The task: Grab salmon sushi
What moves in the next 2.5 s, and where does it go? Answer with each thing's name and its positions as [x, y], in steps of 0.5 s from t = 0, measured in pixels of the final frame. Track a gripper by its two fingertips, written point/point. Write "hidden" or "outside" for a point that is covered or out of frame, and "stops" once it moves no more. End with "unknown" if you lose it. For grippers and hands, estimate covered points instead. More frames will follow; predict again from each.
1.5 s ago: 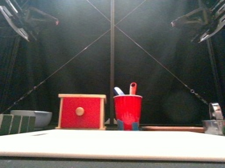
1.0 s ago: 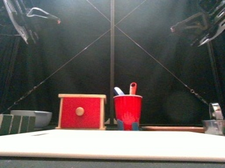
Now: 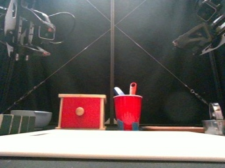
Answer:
left gripper: [53, 30]/[49, 54] [56, 54]/[51, 72] [53, 69]/[47, 84] [39, 78]/[35, 89] [20, 85]/[19, 92] [0, 91]/[2, 95]
right gripper: [173, 42]/[175, 45] [173, 43]/[175, 46] [173, 44]/[175, 47] [173, 45]/[175, 48] [173, 46]/[175, 49] [173, 47]/[175, 50]

